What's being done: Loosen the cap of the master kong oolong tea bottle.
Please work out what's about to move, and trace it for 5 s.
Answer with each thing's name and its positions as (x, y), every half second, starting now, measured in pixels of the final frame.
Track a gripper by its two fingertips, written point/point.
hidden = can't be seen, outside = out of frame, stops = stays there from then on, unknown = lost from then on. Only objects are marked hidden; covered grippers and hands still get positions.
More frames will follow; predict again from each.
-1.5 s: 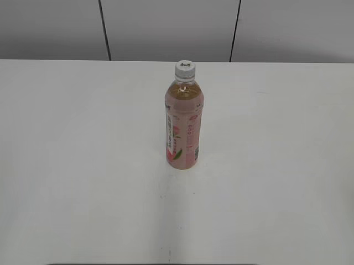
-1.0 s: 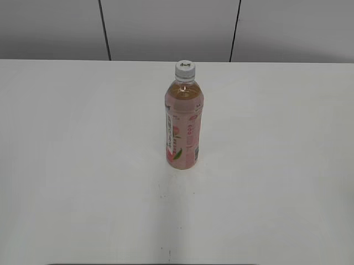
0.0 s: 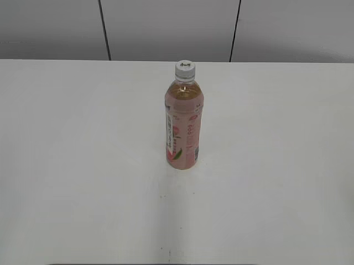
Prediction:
robot's left gripper: outside outside outside outside outside/(9, 95) (84, 136)/(97, 150) (136, 124)/(150, 145) (159, 119)/(173, 137) (166, 118)/(179, 136) (177, 111)/(193, 128) (184, 114)/(200, 131)

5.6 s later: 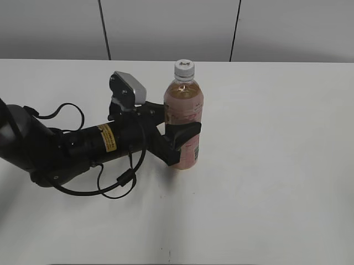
pink-labelled oolong tea bottle: (183, 120) (195, 134) (227, 140) (223, 148) (225, 152) (228, 156) stops
white bottle cap: (184, 67) (197, 80) (233, 83) (232, 91) (235, 97) (237, 102) (239, 105) stops
robot's left gripper: (186, 113)/(198, 125) (196, 122)/(207, 137) (234, 132)/(247, 151) (223, 137)/(236, 154) (222, 136)/(235, 153) (228, 143)/(240, 163) (231, 147)/(242, 168) (231, 148)/(242, 168) stops
robot's right gripper: outside outside outside outside outside outside (331, 120)/(353, 121) (235, 93)/(258, 89) (227, 107)/(250, 103) (229, 113)/(242, 105) (237, 117)/(230, 101)

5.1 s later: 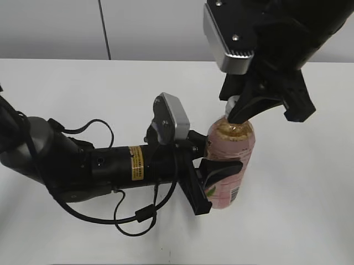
robot's right gripper: (236, 115)/(228, 98) (231, 115)/(223, 98) (229, 118)/(223, 92) (223, 102)/(248, 88) (231, 107)/(265, 103) (230, 111)/(247, 109) (237, 120)/(243, 108) (242, 118)/(233, 101) (239, 120)/(230, 99) (223, 110)/(233, 84) (226, 90)/(264, 90)

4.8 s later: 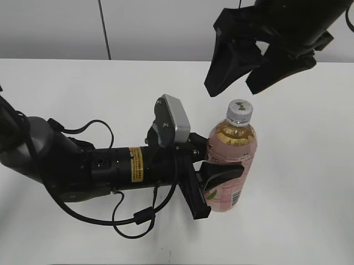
robot's right gripper: (213, 89)/(247, 87) (222, 101)/(259, 101) (223, 106)/(248, 105) (229, 107)/(245, 104) (236, 113)/(235, 98) (238, 110)/(232, 99) (228, 116)/(223, 96) (208, 55)/(236, 49) (227, 106)/(259, 101) (227, 112)/(252, 109) (233, 117)/(240, 105)

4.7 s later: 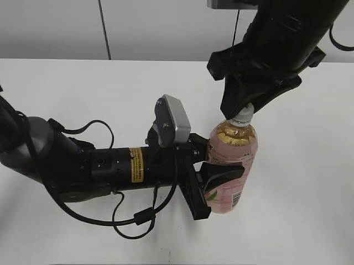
white bottle cap: (241, 111) (240, 108) (240, 107) (269, 136) (298, 165) (305, 181) (298, 189) (290, 197) (287, 201) stops
robot's left gripper: (234, 154)/(241, 168) (234, 154)/(241, 168) (234, 154)/(241, 168) (234, 154)/(241, 168) (234, 154)/(241, 168) (234, 154)/(241, 168) (234, 154)/(241, 169) (233, 151)/(243, 174) (234, 145)/(248, 175) (219, 143)/(226, 173) (196, 133)/(197, 162)
robot's right gripper: (229, 113)/(245, 109) (239, 119)/(233, 103) (240, 118)/(230, 101) (261, 74)/(269, 61) (317, 155)/(332, 150) (282, 197)/(296, 194) (272, 202)/(296, 198) (272, 183)/(299, 179) (276, 171)/(304, 166) (279, 167)/(307, 163) (279, 168)/(308, 164)

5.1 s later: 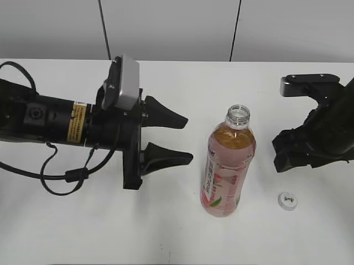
robot's left gripper: (190, 129)/(192, 155) (124, 117)/(136, 125) (83, 98)/(94, 103) (76, 65)/(84, 81) outside/(14, 90) outside outside stops
robot's right gripper: (280, 169)/(308, 164) (280, 169)/(309, 164) (281, 168)/(309, 163) (280, 167)/(308, 162) (280, 168)/(308, 162) (293, 177)/(322, 170) (346, 211)/outside outside outside stops

